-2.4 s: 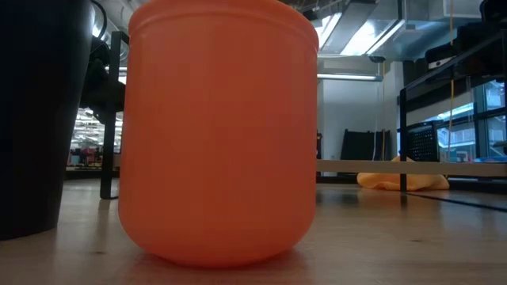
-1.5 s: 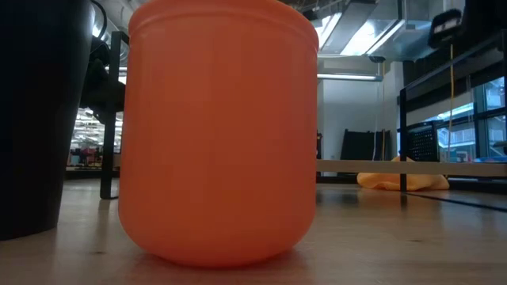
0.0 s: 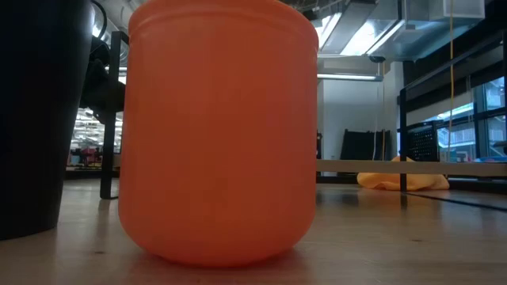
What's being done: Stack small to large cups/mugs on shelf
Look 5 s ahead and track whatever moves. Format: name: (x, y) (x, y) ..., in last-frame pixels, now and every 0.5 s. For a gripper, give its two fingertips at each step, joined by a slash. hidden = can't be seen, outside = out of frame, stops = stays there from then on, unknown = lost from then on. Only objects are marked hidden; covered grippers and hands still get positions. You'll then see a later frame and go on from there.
left gripper: (133, 92)/(131, 106) (133, 92)/(131, 106) (134, 88)/(132, 103) (139, 76)/(137, 94) (142, 65)/(139, 82) (143, 60)/(140, 78) (143, 61)/(140, 78) (142, 63)/(139, 81) (136, 70)/(135, 87) (126, 81)/(127, 97) (121, 87)/(123, 102)

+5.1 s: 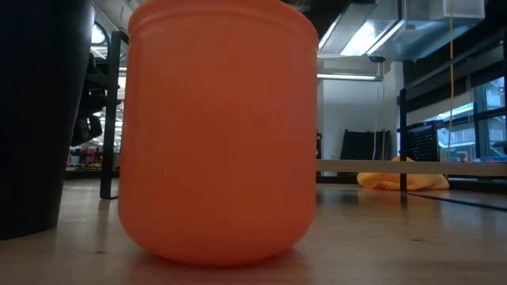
orange plastic mug: (219, 131) (219, 131) (219, 131) (222, 129) (238, 98) (256, 51) (258, 43) (275, 37) (316, 33) (357, 29) (377, 75)
left gripper: (121, 87)/(123, 102) (121, 87)/(123, 102) (121, 87)/(123, 102) (121, 87)/(123, 102) (121, 87)/(123, 102) (122, 87)/(123, 102) (124, 88)/(125, 103) (126, 89)/(127, 104) (129, 91)/(129, 105) (131, 92)/(131, 107) (135, 95)/(135, 109)
right gripper: (265, 32)/(311, 48) (257, 59)/(306, 74) (257, 79)/(309, 95) (277, 80)/(306, 91) (293, 54)/(307, 60) (294, 15)/(305, 19) (287, 11)/(298, 16) (299, 9)/(308, 14) (337, 9)/(346, 15) (376, 9)/(384, 16) (390, 58)/(398, 61)

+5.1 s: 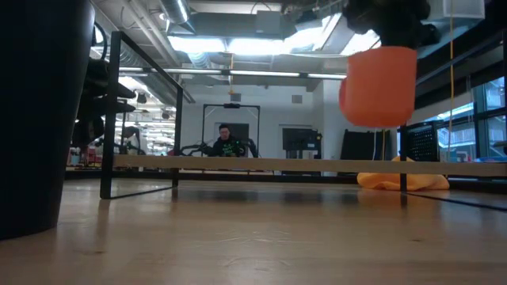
orange plastic mug: (379, 87) (360, 88) (379, 84) (368, 108) (360, 123) stops
left gripper: (136, 96)/(135, 109) (146, 101)/(143, 113) (147, 104)/(145, 116) (147, 103)/(144, 114) (147, 97)/(145, 108) (149, 79)/(149, 91) (152, 66)/(153, 78) outside (235, 25)/(228, 28) (226, 36)/(220, 40) (220, 43)/(215, 47)
right gripper: (392, 70)/(400, 72) (374, 71)/(383, 74) (388, 62)/(393, 65) (378, 88)/(384, 91) (366, 96)/(372, 97) (348, 77)/(348, 74) (337, 65)/(330, 59) (340, 64)/(334, 59) (341, 66)/(338, 62) (334, 99)/(341, 96) (330, 119)/(342, 117)

